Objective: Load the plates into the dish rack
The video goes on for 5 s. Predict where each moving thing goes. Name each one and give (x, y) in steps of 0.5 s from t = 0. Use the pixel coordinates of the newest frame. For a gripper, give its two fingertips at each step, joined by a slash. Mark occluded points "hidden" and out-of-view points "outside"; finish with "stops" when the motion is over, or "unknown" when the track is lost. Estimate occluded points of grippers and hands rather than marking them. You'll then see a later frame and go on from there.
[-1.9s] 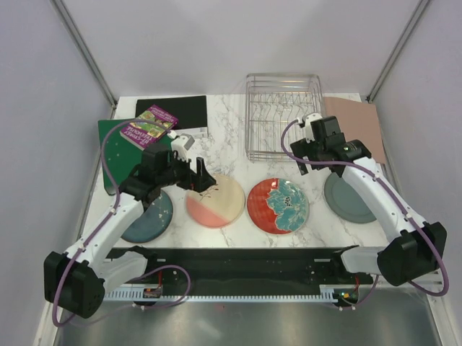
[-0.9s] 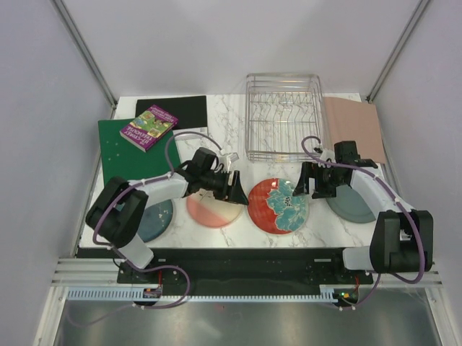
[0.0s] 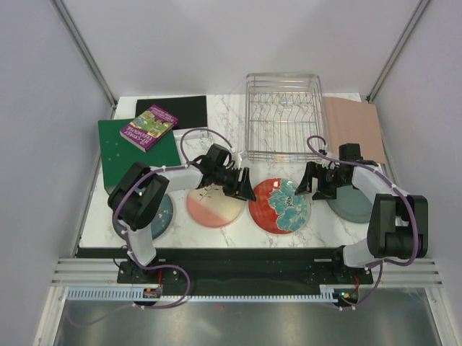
red plate with teal flower: (279, 206) (280, 207) (277, 209) (276, 209) (271, 205) (280, 187) (294, 120) (311, 63) (308, 61) hidden (311, 93)
robot's left gripper: (247, 199)/(256, 199) (252, 199)/(256, 199) (254, 199)/(254, 199) (254, 196)/(254, 196) (250, 192)/(251, 192) (220, 169)/(227, 170) (213, 168)/(223, 171) stops
robot's right gripper: (296, 193)/(312, 198) (294, 196)/(310, 201) (293, 195)/(307, 200) (288, 200)/(297, 205) (290, 202)/(290, 202) (298, 181)/(298, 181) (305, 112)/(305, 112) (330, 62)/(330, 62) (321, 67)/(321, 67) (326, 76)/(326, 76) (320, 90)/(320, 90)

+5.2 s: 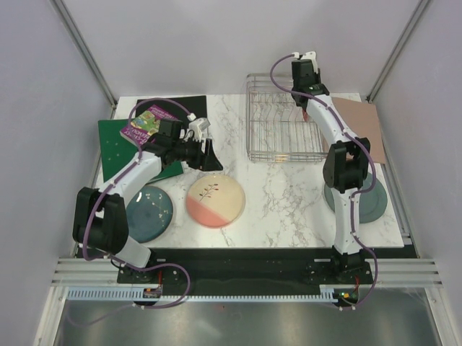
cream and pink plate: (215, 200) (215, 200) (215, 200) (216, 200) (221, 211) (220, 216) (219, 216) (221, 206) (246, 135) (285, 60) (307, 59)
robot's left gripper: (213, 165)/(222, 168) (199, 170)/(212, 173) (183, 182)/(193, 183) (189, 195)/(192, 196) (198, 200)/(198, 200) (199, 201)/(199, 201) (201, 197)/(201, 197) (193, 181)/(201, 185) (175, 152)/(190, 160) (180, 157)/(194, 163) (182, 161)/(195, 166)
robot's right gripper: (314, 92)/(321, 91) (310, 87)/(333, 84) (265, 160)/(282, 151) (254, 195)/(267, 192) (245, 203)/(254, 205) (236, 206)/(242, 208) (236, 211)/(239, 212) (238, 206)/(238, 206) (261, 111)/(263, 111) (298, 64)/(300, 64) (315, 65)/(317, 65)

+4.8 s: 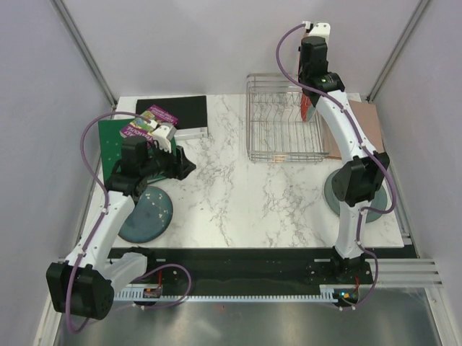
cream and pink plate: (307, 59) hidden (302, 95) (301, 96) (301, 96) (301, 96) (301, 96) (301, 96) (302, 96) (312, 95) (312, 95)
dark blue plate: (143, 214) (143, 214) (143, 214) (143, 214) (143, 214) (143, 214) (143, 214) (148, 212) (191, 192) (218, 190) (209, 185)
robot's left gripper: (182, 160)/(195, 165) (182, 161)/(195, 166) (181, 162)/(195, 167) (169, 172)/(181, 179) (157, 210)/(157, 210) (120, 191)/(136, 197) (114, 184)/(137, 187) (116, 184)/(138, 187) (139, 180)/(157, 184) (169, 177)/(178, 183) (176, 176)/(186, 184)
robot's right gripper: (312, 63)/(314, 63) (311, 81)/(313, 81) (306, 94)/(308, 94) (297, 94)/(317, 90) (251, 139)/(270, 129) (201, 191)/(209, 185) (171, 207)/(178, 205) (167, 215)/(170, 215) (209, 197)/(209, 197) (243, 192)/(243, 192) (235, 184)/(235, 184)

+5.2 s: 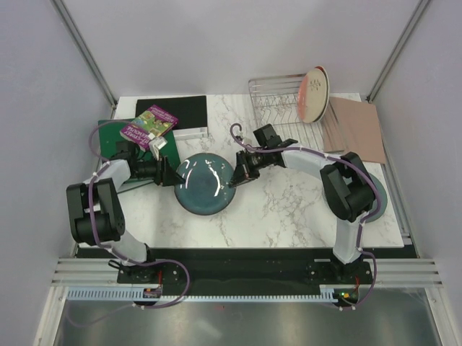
dark blue plate: (205, 183) (201, 185) (201, 190) (213, 167) (247, 120) (287, 76) (298, 78) (303, 77) (303, 81) (298, 95) (299, 95)
robot's left gripper: (182, 179)/(185, 181) (185, 175)/(185, 175) (185, 178)/(185, 178) (183, 171)/(185, 175) (185, 140)/(199, 155) (175, 140)/(195, 148) (179, 139)/(200, 148) (184, 143)/(203, 151) (186, 144)/(205, 153) (189, 146)/(208, 152) (198, 152)/(213, 153)
robot's right gripper: (230, 186)/(230, 186) (219, 181)/(226, 181) (210, 183)/(215, 182) (224, 175)/(224, 175) (274, 86)/(275, 85) (304, 76)/(305, 76) (311, 79)/(311, 79) (315, 76)/(316, 76) (315, 83)/(315, 83) (304, 92)/(317, 90) (331, 130)/(353, 124)

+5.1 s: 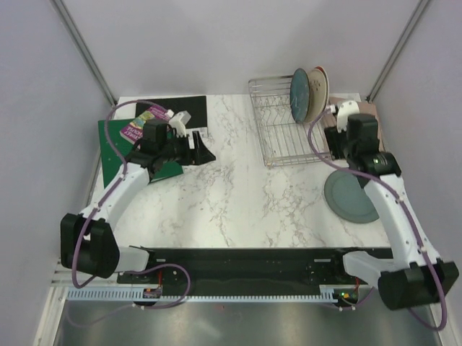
grey-green plate: (355, 195) (355, 195) (355, 195) (355, 195) (355, 195) (356, 195) (345, 198) (301, 201) (265, 200) (261, 201) (265, 204)
robot's left gripper: (202, 157)/(215, 157) (236, 187)/(246, 185) (287, 199)/(297, 199) (307, 193)/(314, 193) (318, 199)/(326, 198) (328, 202)/(332, 202) (323, 202)/(325, 202) (267, 207)/(268, 207) (231, 203)/(232, 203) (234, 208)/(234, 207) (235, 209)/(235, 209)
robot's right gripper: (336, 145)/(357, 139) (340, 190)/(356, 180) (350, 157)/(375, 153) (354, 162)/(381, 161) (355, 172)/(383, 172) (358, 172)/(386, 173) (357, 172)/(385, 173) (326, 176)/(349, 172) (295, 188)/(309, 191) (275, 195)/(284, 201) (276, 203)/(282, 205)

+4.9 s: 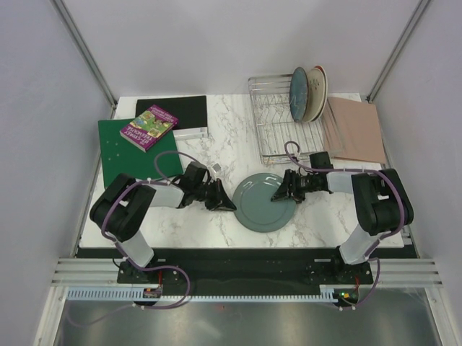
grey-green plate: (264, 203) (268, 196) (279, 149) (295, 68) (292, 71) (289, 81) (286, 93) (288, 94) (288, 95) (290, 95) (295, 95)
robot's left gripper: (235, 209)/(235, 208) (232, 210)/(237, 208) (208, 188)/(225, 189) (176, 157)/(199, 158) (173, 156)/(197, 157) (174, 157)/(197, 158) (175, 160)/(198, 161) (170, 161)/(192, 162) (170, 164)/(191, 164) (161, 168)/(182, 165) (163, 169)/(183, 166)
robot's right gripper: (271, 200)/(277, 203) (283, 203)/(283, 203) (290, 144)/(290, 144) (315, 70)/(315, 70) (306, 76)/(306, 76) (301, 87)/(301, 87) (288, 96)/(300, 94) (289, 79)/(308, 77) (266, 90)/(267, 89) (261, 102)/(261, 102) (278, 95)/(279, 95)

